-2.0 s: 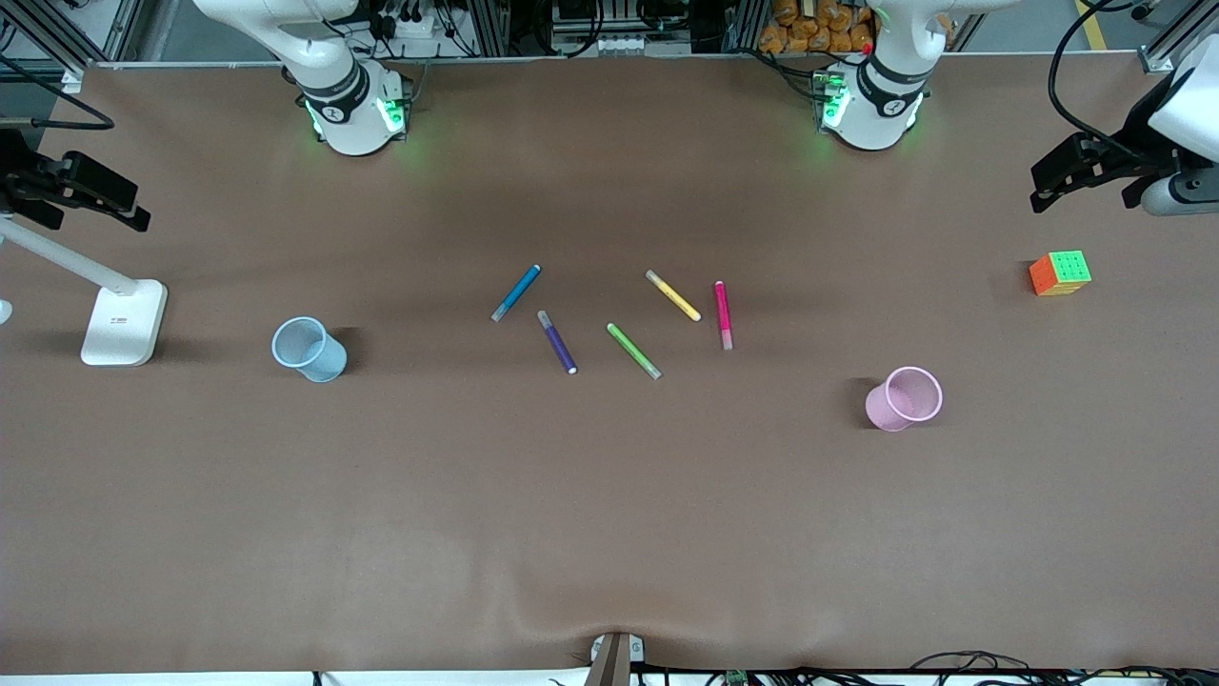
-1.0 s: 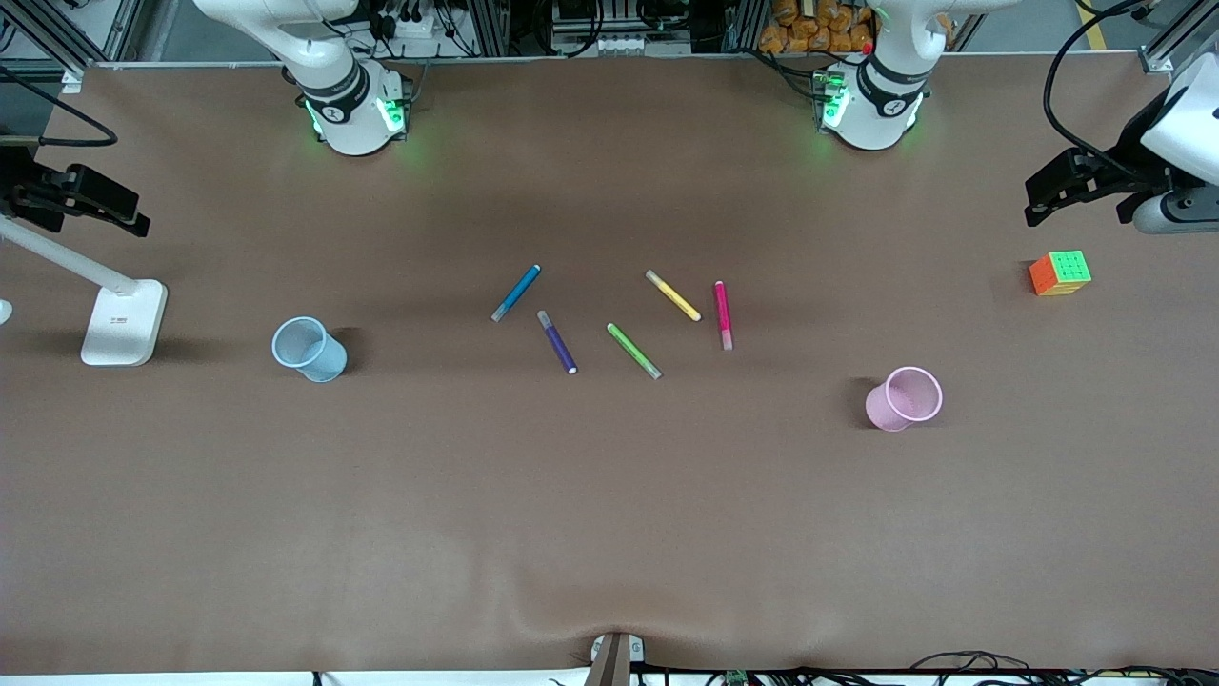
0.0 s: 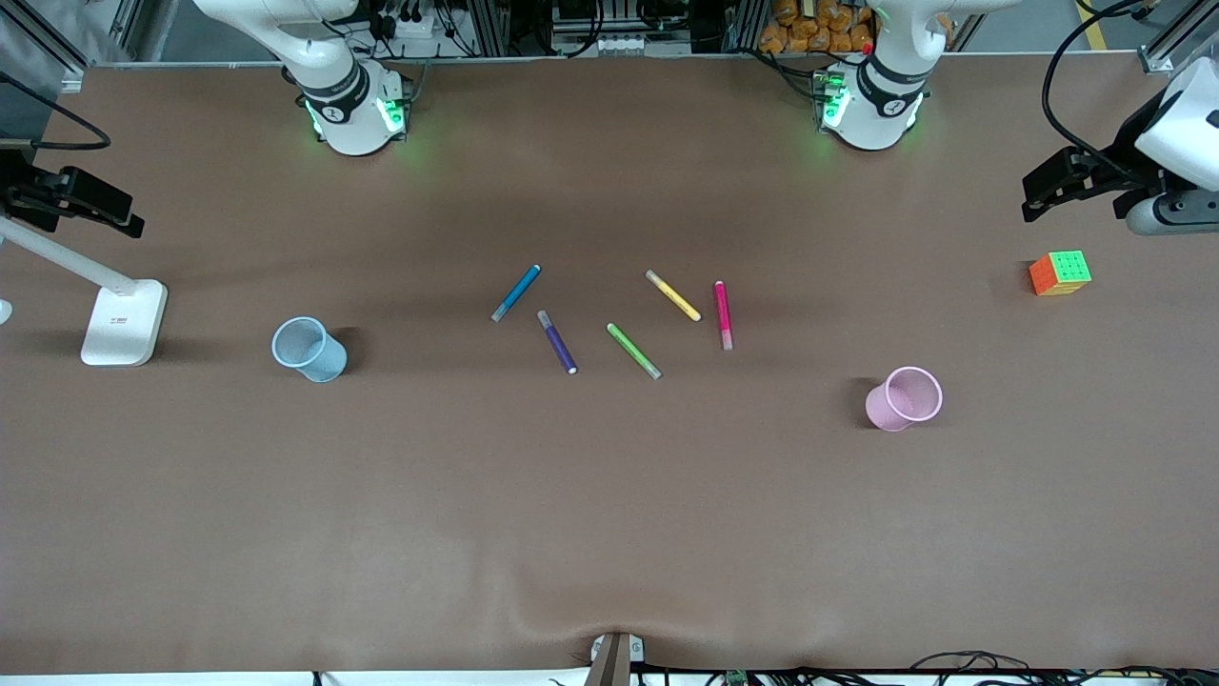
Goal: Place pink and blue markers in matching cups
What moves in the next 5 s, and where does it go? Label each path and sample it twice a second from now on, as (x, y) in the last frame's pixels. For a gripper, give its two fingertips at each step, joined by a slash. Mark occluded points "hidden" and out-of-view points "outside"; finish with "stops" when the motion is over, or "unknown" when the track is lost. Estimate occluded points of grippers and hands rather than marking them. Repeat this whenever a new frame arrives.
pink marker: (724, 314) (724, 314) (724, 314) (724, 314) (724, 314) (724, 314) (724, 314) (727, 316) (734, 320) (742, 323) (802, 328)
robot's left gripper: (1030, 219)/(1114, 214) (1014, 230)/(1095, 226) (945, 249)/(1015, 244) (855, 279)/(920, 276) (774, 315)/(830, 308) (708, 327)/(758, 315) (705, 339)/(745, 328) (710, 340)/(741, 332) (721, 338)/(734, 335) (735, 345)/(743, 342) (803, 351)/(813, 348)
robot's right gripper: (60, 224)/(139, 229) (47, 223)/(124, 230) (50, 225)/(127, 232) (68, 246)/(141, 253) (86, 275)/(157, 282) (99, 288)/(168, 296) (134, 311)/(200, 317) (220, 324)/(282, 340) (337, 307)/(388, 337) (435, 286)/(476, 319) (457, 289)/(490, 319)

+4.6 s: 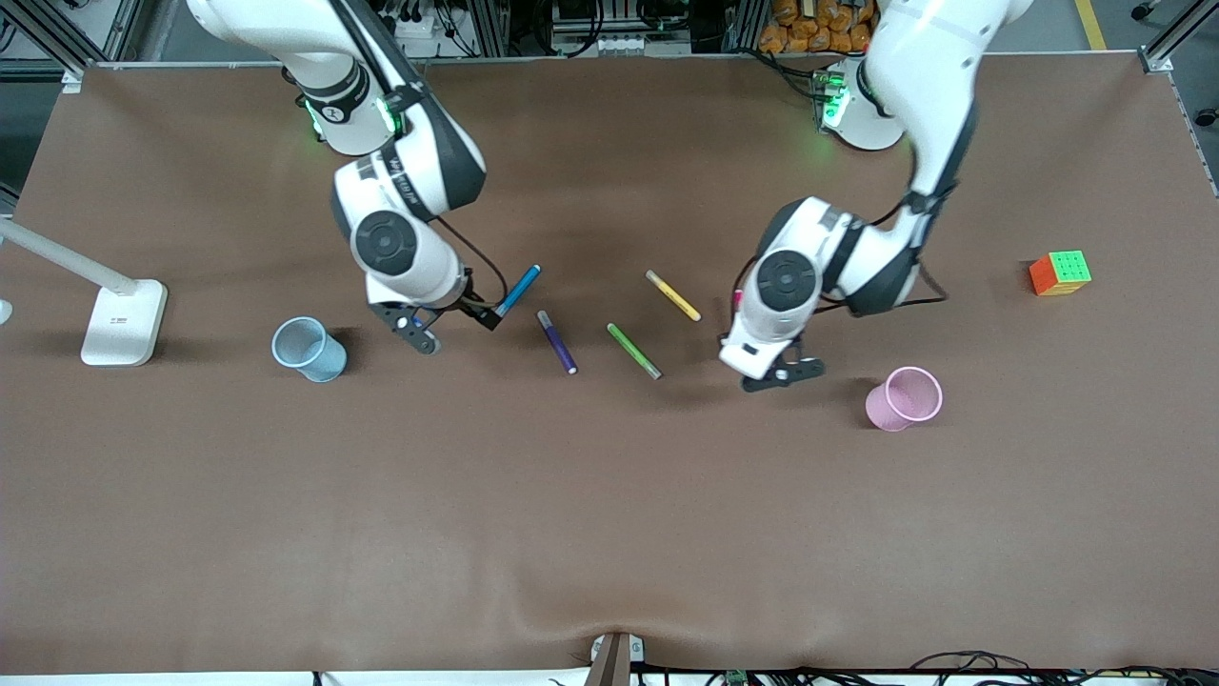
pink marker: (743, 324) (816, 329) (872, 333) hidden hidden (958, 400) (942, 412) (936, 414) (929, 409) stops
blue marker: (516, 292) (516, 292) (516, 292) (512, 293) (480, 292) (393, 306) (313, 348) (285, 371) (291, 370) (303, 358) (307, 354)
robot's left gripper: (747, 347)/(756, 345) (816, 352)/(826, 350) (900, 364)/(912, 362) (987, 375)/(1000, 372) (989, 398)/(1001, 392) (967, 415)/(977, 408) (953, 431)/(961, 423) (955, 427)/(962, 419) (944, 420)/(950, 411) (945, 416)/(951, 407) (939, 408)/(944, 399)
robot's right gripper: (448, 284)/(487, 317) (463, 291)/(495, 320) (495, 296)/(517, 317) (499, 301)/(505, 307) (468, 303)/(475, 308) (387, 320)/(397, 322) (302, 367)/(313, 365) (279, 395)/(290, 391) (292, 387)/(302, 384) (302, 374)/(312, 371) (302, 371)/(315, 367)

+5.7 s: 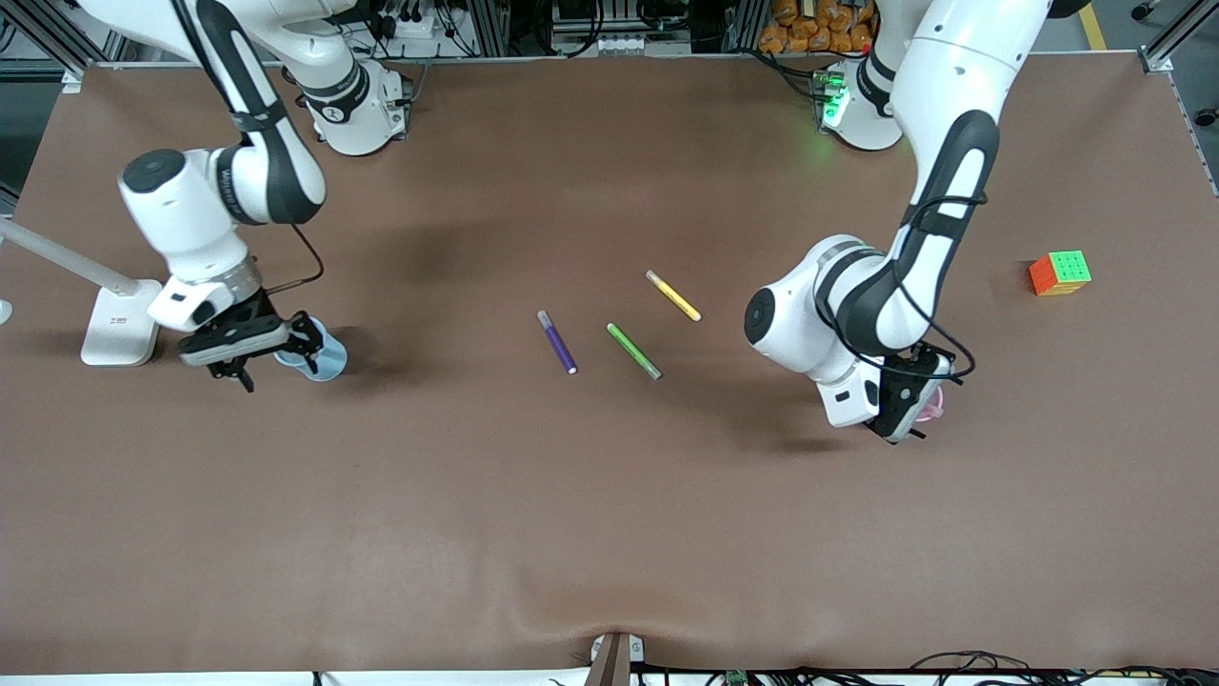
robot's left gripper: (926, 429)/(957, 381) (924, 424)/(962, 375) (931, 423)/(975, 374) (917, 416)/(963, 368) (909, 409)/(953, 359) (933, 398)/(983, 352) (969, 387)/(1027, 348) (1028, 362)/(1100, 335) (1063, 328)/(1146, 308) (1069, 290)/(1154, 276) (1071, 248)/(1154, 237)
robot's right gripper: (253, 389)/(312, 372) (210, 395)/(273, 385) (134, 387)/(200, 381) (74, 313)/(145, 308) (67, 261)/(144, 255) (53, 256)/(132, 251) (43, 265)/(128, 258) (27, 263)/(111, 257) stops

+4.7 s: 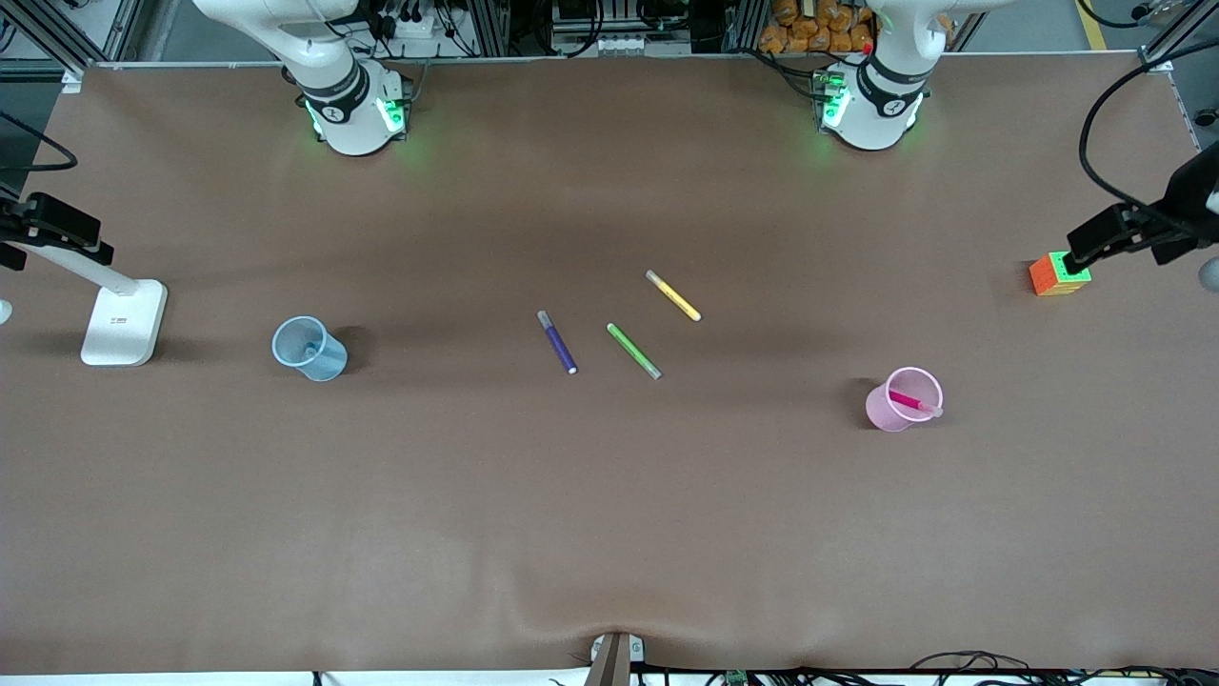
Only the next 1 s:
robot's left gripper: (1073, 271)/(1155, 259) (1062, 229)/(1144, 219) (1037, 204)/(1119, 195)

